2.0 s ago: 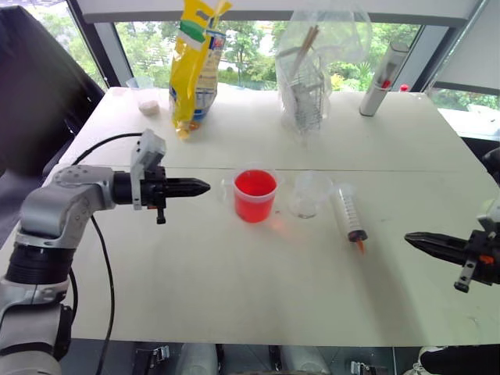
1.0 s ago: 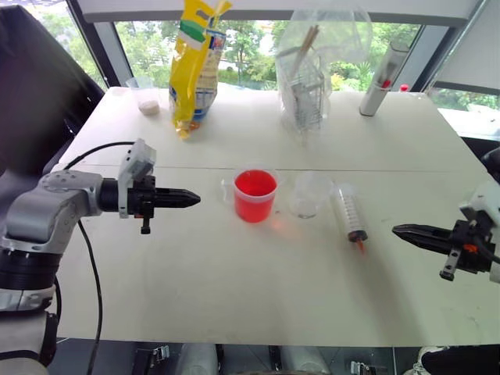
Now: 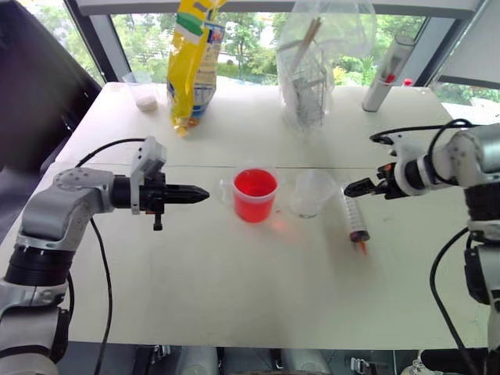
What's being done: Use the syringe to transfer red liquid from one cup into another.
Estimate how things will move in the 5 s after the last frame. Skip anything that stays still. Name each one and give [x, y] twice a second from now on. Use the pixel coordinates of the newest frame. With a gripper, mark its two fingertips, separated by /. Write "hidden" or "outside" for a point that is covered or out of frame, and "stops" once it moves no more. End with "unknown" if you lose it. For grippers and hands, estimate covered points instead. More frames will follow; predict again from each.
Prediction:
clear syringe with orange tip: [350, 213] [350, 213] [365, 209] [383, 160] [305, 62] [257, 131] [249, 146] stops
left gripper: [209, 196]/[209, 194] [206, 195]/[206, 193] [207, 193]/[207, 191] [207, 176]/[207, 174] [216, 143]/[216, 140] [217, 137]/[217, 134] [238, 126]/[238, 124] [234, 132]/[232, 106] [244, 134]/[240, 107] [246, 124]/[245, 120] [249, 120]/[248, 117]
right gripper: [344, 193]/[358, 185] [334, 213]/[352, 202] [352, 210]/[359, 196] [366, 161]/[378, 155] [283, 67]/[317, 52] [241, 141]/[263, 130] [233, 156]/[255, 144] [231, 160]/[252, 148] stops

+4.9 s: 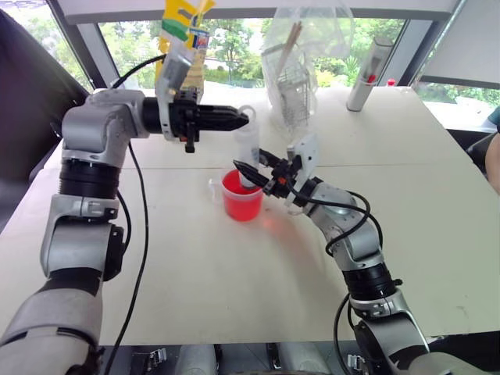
clear syringe with orange tip: [248, 149] [246, 147] [246, 146] [245, 146] [246, 147] [245, 148] [240, 150] [243, 141] [262, 118] [304, 105] [319, 132]
left gripper: [249, 121]/[248, 118] [249, 116]/[248, 113] [249, 115]/[249, 112] [249, 114]/[249, 111] [250, 111]/[249, 109] [250, 107]/[249, 100] [247, 101]/[242, 77] [236, 97]/[229, 73] [236, 104]/[228, 81] [258, 106]/[252, 84] [305, 92]/[300, 68]
right gripper: [233, 161]/[255, 148] [230, 158]/[252, 146] [230, 157]/[252, 145] [230, 157]/[252, 145] [231, 160]/[252, 149] [231, 166]/[252, 154] [228, 175]/[247, 161] [229, 160]/[250, 146] [242, 137]/[267, 126] [281, 124]/[308, 114] [297, 148]/[322, 141]

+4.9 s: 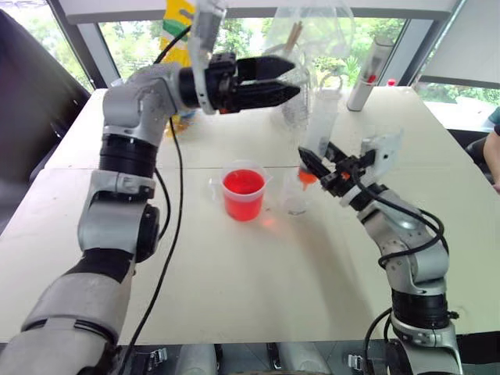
clear syringe with orange tip: [320, 131] [316, 136] [314, 140] [314, 141] [314, 143] [312, 147] [312, 147] [316, 140] [320, 134] [350, 135] [366, 168]
left gripper: [301, 90]/[296, 66] [322, 99]/[314, 75] [334, 101]/[327, 87] [333, 99]/[332, 97] [332, 105]/[332, 102] [329, 112]/[328, 109] [328, 112]/[328, 109] [323, 106]/[315, 95] [283, 116]/[271, 97] [257, 146]/[247, 123] [253, 165]/[243, 139]
right gripper: [298, 148]/[323, 140] [296, 152]/[320, 144] [294, 155]/[318, 148] [293, 158]/[317, 150] [293, 158]/[317, 150] [292, 158]/[316, 150] [292, 157]/[317, 148] [295, 148]/[321, 141] [299, 143]/[325, 136] [332, 141]/[346, 136] [348, 173]/[356, 168]

